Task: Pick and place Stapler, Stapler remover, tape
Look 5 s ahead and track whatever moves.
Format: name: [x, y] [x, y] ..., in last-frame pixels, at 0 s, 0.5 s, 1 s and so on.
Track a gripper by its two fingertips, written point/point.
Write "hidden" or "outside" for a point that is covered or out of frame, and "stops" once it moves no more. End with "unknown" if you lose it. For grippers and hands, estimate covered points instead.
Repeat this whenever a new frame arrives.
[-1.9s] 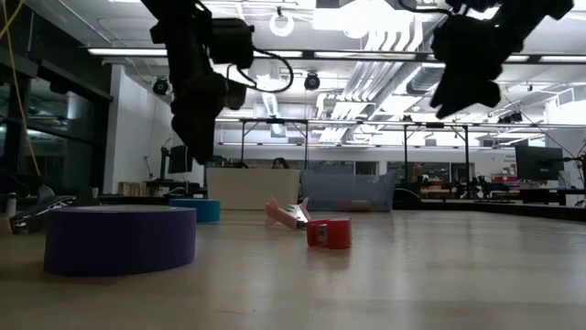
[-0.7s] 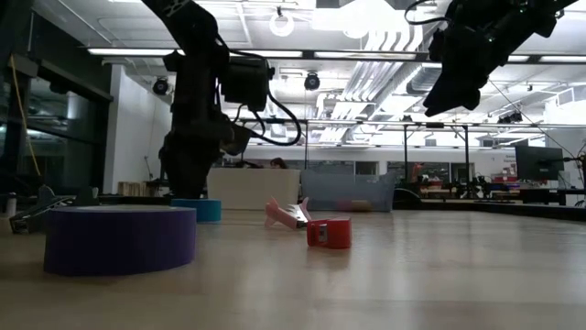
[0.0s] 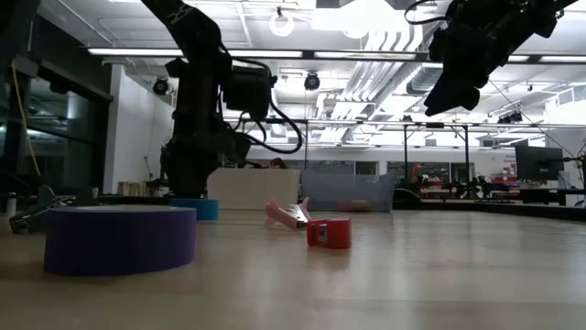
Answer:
blue tape roll: [194, 210] [190, 208] [268, 161] [342, 72] [363, 34] [366, 31] [368, 29] [370, 27] [384, 48] [425, 70] [499, 66]
robot's left gripper: [185, 215]/[191, 217] [187, 217]/[188, 217] [269, 167]/[270, 167] [339, 76]/[341, 76] [360, 39]/[362, 38] [362, 33]/[364, 32] [363, 32]/[366, 31] [361, 33]/[370, 28] [331, 51]/[339, 48] [295, 76]/[300, 73] [292, 77]/[294, 77]
robot's right gripper: [425, 106]/[426, 115] [425, 107]/[426, 115] [418, 98]/[418, 107] [393, 43]/[388, 54] [381, 32]/[376, 43] [374, 20]/[368, 31] [369, 17]/[367, 20] [370, 18]/[368, 21] [372, 42]/[371, 44] [423, 68]/[422, 70] [506, 61]/[504, 64]

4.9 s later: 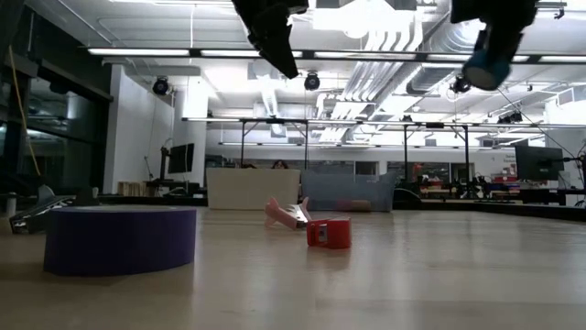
blue tape roll: [486, 70] [549, 50] hidden hidden hidden hidden hidden hidden hidden hidden hidden
robot's left gripper: [291, 78]/[295, 77] [293, 77]/[294, 77] [293, 77]/[294, 76] [293, 77]/[294, 77] [293, 77]/[294, 77] [291, 79]/[291, 78] [287, 81]/[286, 81] [275, 87]/[272, 87] [242, 97]/[235, 95] [237, 98]/[237, 95] [220, 123]/[226, 121]
robot's right gripper: [489, 65]/[488, 68] [573, 38]/[568, 42] outside outside outside outside outside outside outside [474, 68]/[470, 73] [413, 70]/[410, 76]

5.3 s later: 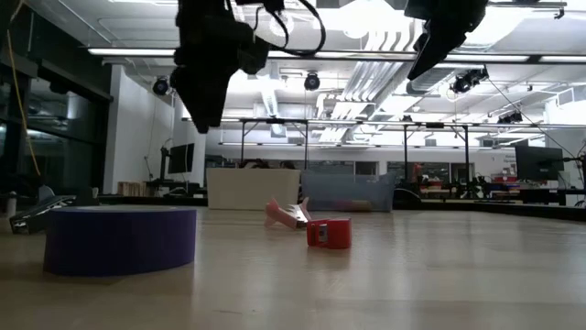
small green tape dispenser: hidden hidden hidden hidden hidden hidden hidden hidden [318, 60] [330, 41] [335, 34]
robot's left gripper: [205, 132]/[215, 126] [142, 155]/[167, 159] [102, 177]/[122, 188] [82, 197]/[98, 208] [77, 211]/[93, 221] [80, 213]/[95, 222] [93, 219]/[97, 221] [168, 197]/[172, 199] [286, 103]/[289, 104] [327, 44]/[330, 44] [331, 41]/[334, 41]
robot's right gripper: [414, 74]/[409, 80] [411, 69]/[406, 77] [412, 70]/[407, 78] [412, 70]/[407, 78] [412, 71]/[408, 79] [412, 71]/[408, 79] [412, 71]/[408, 79] [404, 61]/[398, 70] [391, 41]/[382, 50] [373, 12]/[361, 15] [349, 26]/[337, 28]

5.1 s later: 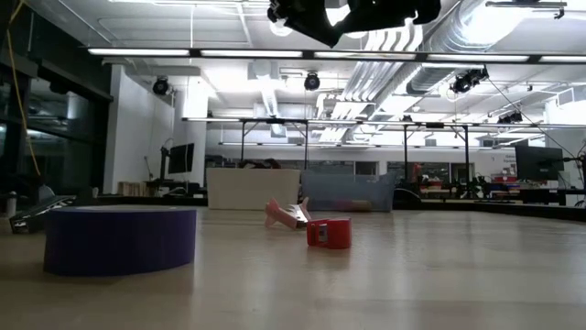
small green tape dispenser: [335, 34] [335, 33] [335, 34] [335, 35] [337, 41] [345, 58] [355, 83] [351, 114] [333, 135] [345, 153] [353, 174]
robot's left gripper: [331, 41]/[334, 41] [331, 41]/[334, 41] [331, 41]/[334, 41] [333, 39]/[336, 39] [333, 39]/[338, 38] [324, 48]/[329, 48] [306, 66]/[311, 67] [279, 89]/[282, 91] [283, 96]/[284, 98] [285, 106]/[286, 106] [243, 102]/[246, 100]
robot's right gripper: [347, 29]/[335, 31] [338, 27]/[330, 29] [337, 34]/[334, 34] [337, 33]/[334, 34] [339, 36]/[336, 37] [346, 56]/[344, 56] [357, 77]/[356, 78] [349, 118]/[349, 119] [333, 133]/[334, 133] [343, 150]/[345, 151] [352, 172]/[355, 173]

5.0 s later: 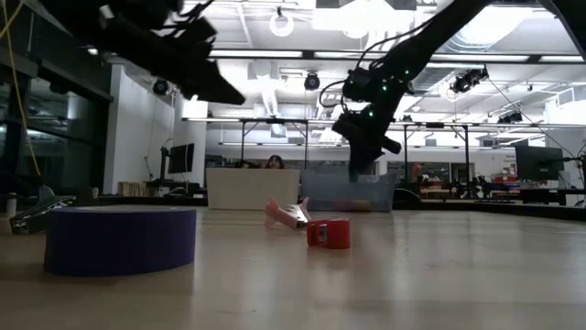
small green tape dispenser: [353, 174] [359, 184] [362, 195] [362, 202] stops
robot's left gripper: [243, 102]/[246, 100] [227, 109]/[229, 107] [227, 108]/[229, 107] [227, 109]/[229, 107] [228, 109]/[230, 107] [214, 134]/[215, 131] [156, 167]/[149, 163] [118, 166]/[102, 162] [102, 175]/[44, 163] [93, 200]/[24, 190] [98, 215]/[28, 208]
robot's right gripper: [352, 172]/[355, 173] [356, 180]/[360, 181] [357, 181]/[365, 183] [353, 174]/[365, 177] [351, 151]/[362, 157] [356, 135]/[365, 142] [372, 117]/[375, 124] [378, 116]/[379, 124] stops

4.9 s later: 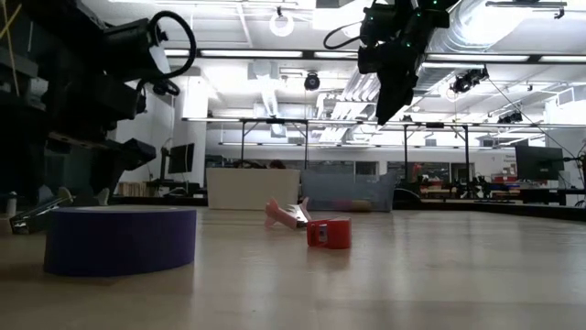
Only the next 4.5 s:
beige staple remover: [82, 206] [83, 206] [96, 206] [111, 206] [124, 206] [133, 205] [166, 188] [222, 151] [233, 146] hidden
robot's left gripper: [102, 212]/[34, 205] [108, 212]/[41, 201] [131, 207]/[73, 202] [145, 216]/[96, 214] [148, 219]/[112, 215] [140, 219]/[127, 218] [180, 203]/[173, 203] [236, 152]/[238, 153] [234, 150]/[239, 153] [249, 168]/[254, 171]
robot's right gripper: [379, 117]/[380, 124] [380, 117]/[381, 124] [380, 117]/[381, 124] [380, 117]/[381, 124] [379, 117]/[381, 124] [379, 117]/[381, 124] [383, 101]/[384, 109] stops

